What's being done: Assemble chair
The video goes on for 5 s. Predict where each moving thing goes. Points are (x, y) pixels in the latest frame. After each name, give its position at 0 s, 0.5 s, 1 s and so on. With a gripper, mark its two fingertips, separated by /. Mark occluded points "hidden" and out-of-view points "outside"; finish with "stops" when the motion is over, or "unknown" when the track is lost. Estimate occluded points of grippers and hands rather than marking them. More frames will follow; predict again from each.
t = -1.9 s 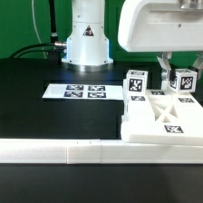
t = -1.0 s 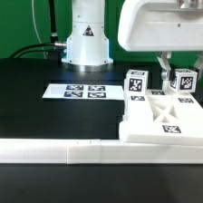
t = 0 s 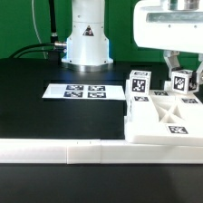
white chair assembly: (168, 112) (170, 113) (170, 112) (170, 111) (170, 111) (170, 111) (170, 111) (170, 111) (170, 111) (171, 111) (173, 111)
gripper: (180, 79)/(195, 82) (182, 78)/(194, 83) (183, 78)/(196, 85) (179, 76)/outside (175, 76)/outside (165, 76)/outside (164, 79)/outside (170, 80)/(201, 79) (176, 80)/(194, 80) (176, 79)/(195, 80) (178, 79)/(195, 81)

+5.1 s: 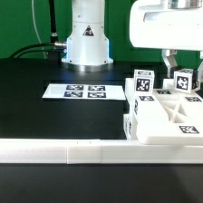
gripper: (179, 79)/(195, 81) (180, 78)/(189, 81) (175, 77)/(201, 82) (169, 78)/outside (167, 80)/outside (174, 80)/(201, 80) (179, 80)/(197, 80) (181, 81)/(200, 81) (181, 80)/(197, 81) (183, 79)/(193, 81) (178, 77)/outside

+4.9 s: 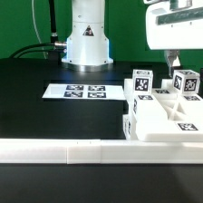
gripper: (179, 78)/outside (174, 78)/outside (170, 81)/outside (167, 81)/outside (171, 80)/(201, 78) (177, 80)/(191, 79) (175, 80)/(193, 79) (176, 79)/(195, 79) (179, 79)/(195, 79) (184, 79)/(195, 80) (178, 79)/outside

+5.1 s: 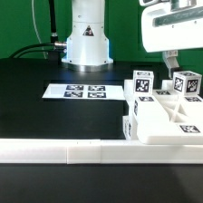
gripper: (179, 79)/outside (172, 81)/outside (172, 81)/outside (170, 83)/outside (178, 82)/(198, 81) (181, 81)/(200, 81) (178, 81)/(197, 81) (181, 81)/(197, 82) (183, 80)/(193, 81) (181, 79)/(199, 81) (174, 79)/outside

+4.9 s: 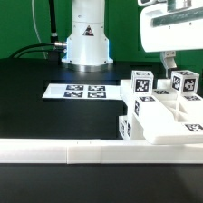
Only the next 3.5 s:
white cube nut with tags: (185, 82) (185, 82) (185, 82) (185, 82) (183, 82) (178, 82) (172, 83) (171, 83)
white chair assembly: (174, 111) (174, 111) (174, 111) (174, 111) (172, 111) (153, 108) (143, 108) (141, 108)
gripper: (175, 79)/outside (168, 80)/outside (168, 80)/outside (167, 81)/outside (177, 80)/(194, 80) (169, 79)/(188, 80) (157, 79)/(191, 80) (155, 67)/(199, 67)

